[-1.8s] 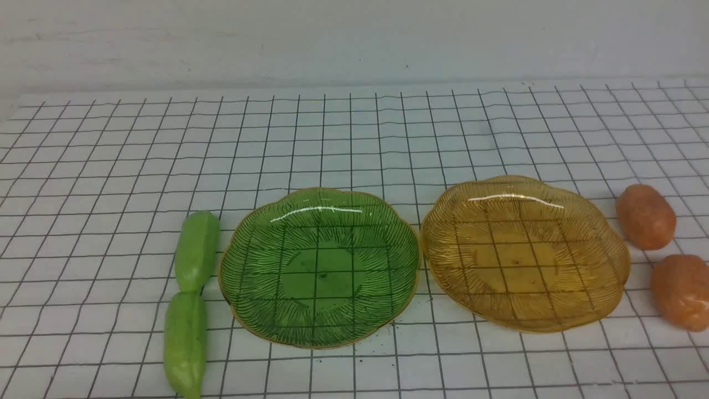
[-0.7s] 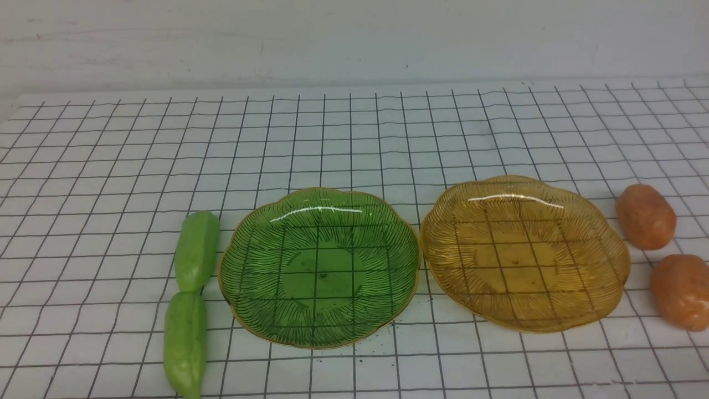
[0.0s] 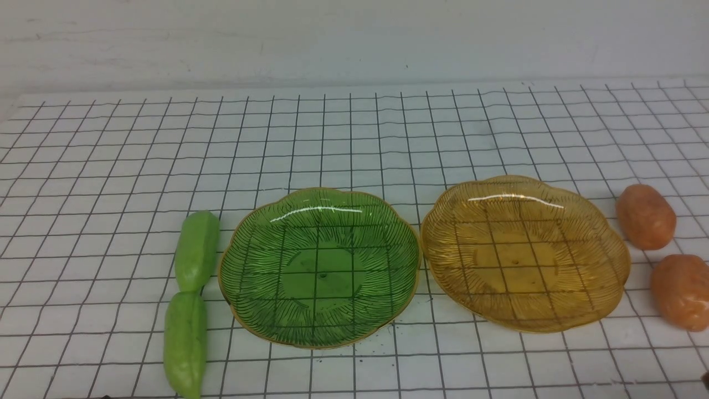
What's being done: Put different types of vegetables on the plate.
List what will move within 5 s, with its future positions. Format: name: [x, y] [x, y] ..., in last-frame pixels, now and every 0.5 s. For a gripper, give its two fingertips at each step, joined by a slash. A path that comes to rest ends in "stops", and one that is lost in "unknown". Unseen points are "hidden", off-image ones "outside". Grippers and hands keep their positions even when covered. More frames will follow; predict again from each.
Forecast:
large brown potato: [684, 292] [684, 292] [684, 292] [684, 292] [689, 290] [674, 252] [600, 221] [522, 264] [516, 273] stops
robot's left gripper: outside [122, 398]/[122, 398] outside outside outside outside outside outside stops
robot's right gripper: outside outside outside [708, 290]/outside [672, 283]/outside [707, 274]/outside [546, 221]/[589, 218] [507, 253]/[563, 251] [621, 187]/[691, 185] [626, 219]/[686, 217] [641, 217]/[682, 215]

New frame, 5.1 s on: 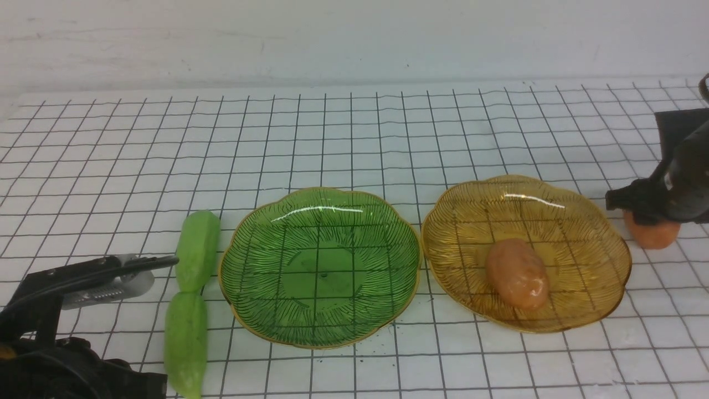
brown potato: [650, 216] [630, 212] [597, 227] [571, 268] [568, 274] stops
green cucumber: [186, 344] [186, 344] [186, 344] [186, 344] [186, 344] [177, 331] [165, 315] [199, 302] [304, 291] [368, 285] [369, 285]
robot's left gripper: outside outside outside [146, 395]/[159, 393] [138, 354]/[186, 345] [159, 371]/[203, 360] [148, 384]/[180, 381] [228, 295]/[260, 290] [319, 276]/[361, 271] [234, 235]/[288, 236] [173, 239]/[214, 235]
robot's right gripper: [645, 217]/[678, 215] [698, 159]/outside [598, 219]/[630, 220] [574, 256]/[635, 246] [588, 235]/[605, 234] outside outside outside outside outside [703, 308]/[703, 308]

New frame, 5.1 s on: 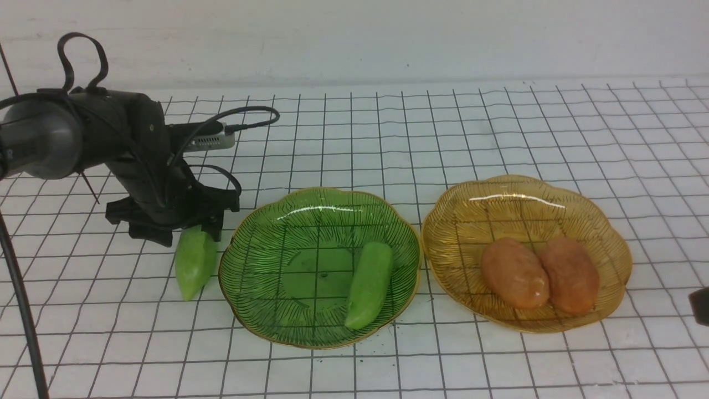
green cucumber: [196, 254] [186, 250] [289, 264] [330, 279] [330, 286] stops
robot's left gripper: [177, 239]/[217, 235] [175, 241]/[205, 240] [272, 232]/[302, 229] [314, 261]/[361, 261] [318, 259]/[353, 262] [318, 246]/[321, 247] [241, 181]/[241, 181] [176, 181]/[176, 181] [63, 327]/[63, 327] [122, 345]/[122, 345] [124, 385]/[124, 385]
robot's right gripper: [703, 308]/[704, 308] [704, 308]/[704, 308] [703, 306]/[703, 306] outside outside outside outside outside outside stops

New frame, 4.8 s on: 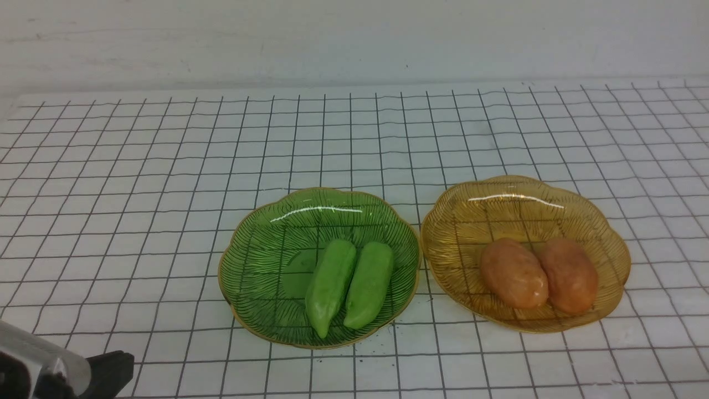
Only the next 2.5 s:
robot's left gripper: [127, 368]/[127, 368] outside outside outside stops

